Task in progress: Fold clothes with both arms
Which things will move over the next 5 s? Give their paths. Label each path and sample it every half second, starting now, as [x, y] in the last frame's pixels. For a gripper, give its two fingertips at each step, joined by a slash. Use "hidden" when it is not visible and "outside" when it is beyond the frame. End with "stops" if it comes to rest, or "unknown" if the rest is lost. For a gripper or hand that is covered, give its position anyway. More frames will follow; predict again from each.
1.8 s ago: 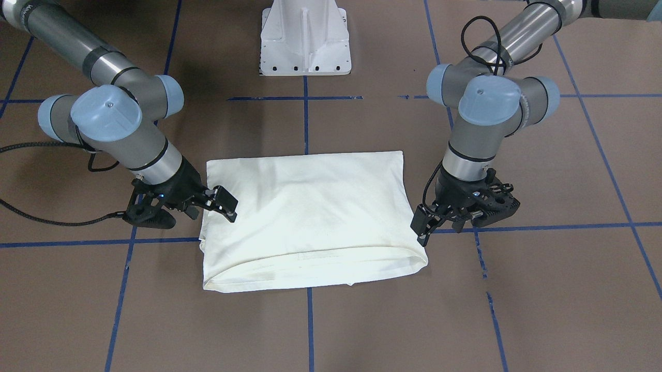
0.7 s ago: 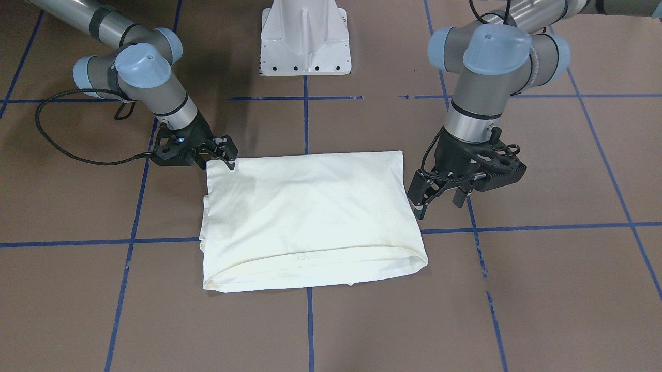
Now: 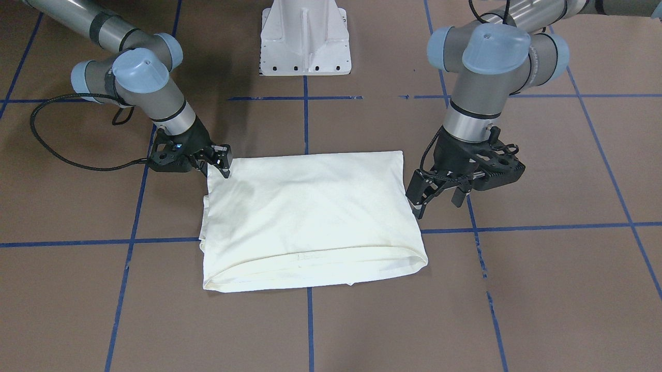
white cloth garment: [310, 219] [310, 219] [297, 203] [275, 179] [254, 154] [246, 146] [246, 146] [246, 146] [246, 146] [252, 150] [258, 155]
robot's left gripper: [455, 206]/[418, 216] [454, 206]/[418, 216] [453, 205]/[417, 216] [448, 204]/[413, 214] [436, 197]/[400, 206] [396, 153]/[366, 162] [359, 118]/[337, 130] [357, 120]/[337, 131] [354, 122]/[337, 133] [346, 125]/[340, 129] [349, 135]/[348, 136]
robot's right gripper: [228, 177]/[210, 176] [220, 174]/[220, 174] [207, 133]/[207, 133] [193, 85]/[192, 85] [198, 62]/[187, 64] [213, 72]/[183, 78] [210, 87]/[179, 95] [209, 91]/[177, 98] stops

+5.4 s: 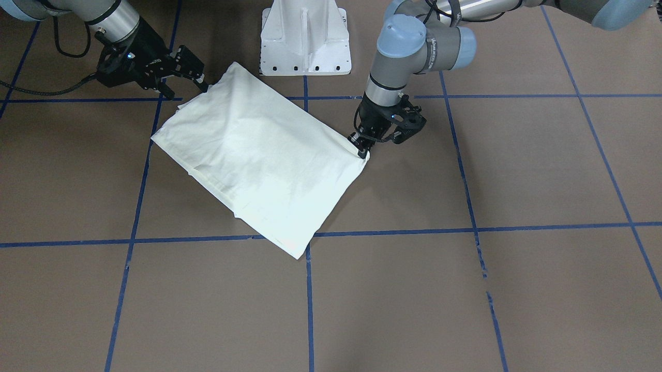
white cloth garment: [264, 160] [281, 182] [299, 204] [307, 214] stops
robot's left gripper: [374, 190]/[373, 191] [373, 258]/[372, 259] [373, 286]/[372, 287] [397, 280]/[371, 290] [414, 215]/[381, 224] [398, 143]/[372, 152] [370, 118]/[349, 130] [362, 110]/[344, 122] [363, 114]/[347, 124] [360, 117]/[351, 124] [355, 119]/[354, 119]
robot's right gripper: [206, 93]/[175, 100] [204, 99]/[172, 105] [205, 102]/[174, 108] [208, 103]/[177, 109] [212, 111]/[180, 117] [217, 115]/[185, 120] stops

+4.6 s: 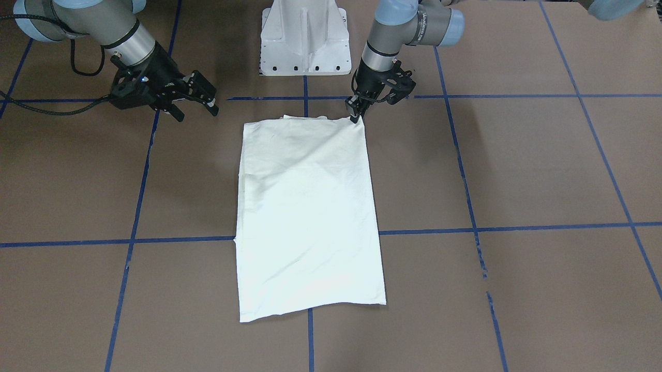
robot's right gripper: [217, 115]/[185, 121] [216, 116]/[185, 121] [242, 116]/[212, 111] [274, 118]/[245, 107] [283, 130]/[258, 117] [282, 131]/[256, 118] [281, 131]/[256, 118] [278, 133]/[258, 123] [274, 134]/[264, 128] [270, 132]/[270, 131] [271, 127]/[270, 126]

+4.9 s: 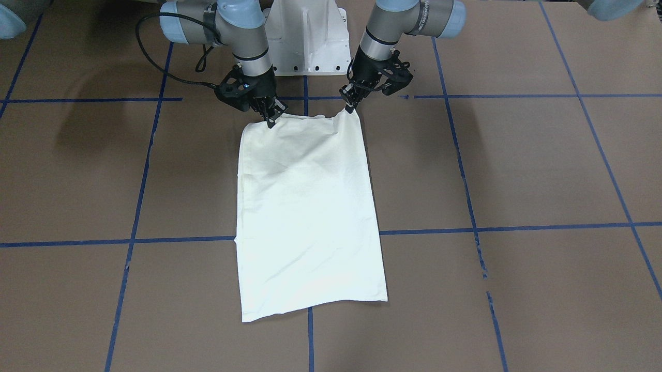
white cloth garment: [307, 213] [306, 192] [304, 171] [303, 159] [302, 170] [305, 182] [307, 194] [310, 207] [312, 210] [315, 213] [318, 216]
robot's left gripper: [349, 112]/[349, 112] [347, 93]/[346, 93] [342, 63]/[341, 63] [343, 64]/[342, 64] [343, 115]/[342, 115] [359, 171]/[359, 171] [362, 201]/[362, 202] [369, 214]/[368, 214] [372, 218]/[371, 218] [387, 228]/[383, 229] [397, 217]/[365, 220]
robot's right gripper: [271, 128]/[271, 128] [266, 108]/[265, 108] [274, 74]/[273, 74] [268, 87]/[268, 87] [263, 127]/[263, 127] [272, 186]/[271, 186] [271, 221]/[270, 221] [265, 228]/[265, 228] [278, 235]/[273, 232] [284, 251]/[255, 232] [266, 254]/[234, 234]

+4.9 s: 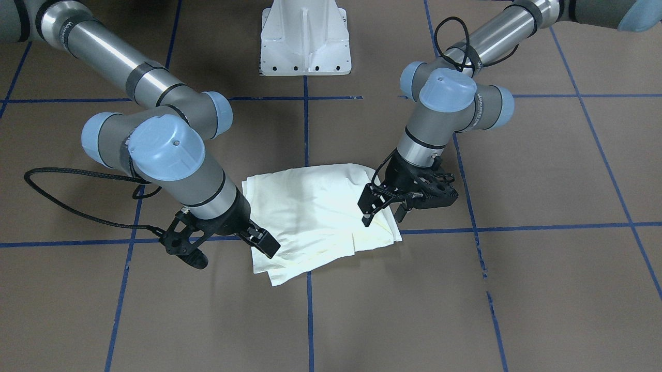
robot's left gripper: [394, 222]/[368, 225] [391, 203]/[362, 204] [380, 201]/[357, 201] [368, 191]/[345, 190] [353, 170]/[330, 165] [348, 143]/[326, 134] [346, 125]/[325, 115] [390, 129]/[367, 118] [512, 152]/[480, 142] outside/[634, 151] outside
robot's right gripper: [272, 255]/[240, 234] [229, 253]/[197, 234] [203, 254]/[171, 236] [201, 252]/[169, 234] [201, 251]/[169, 233] [201, 251]/[169, 233] [200, 250]/[168, 232] [176, 235]/[140, 222] [72, 218]/[23, 214] outside outside

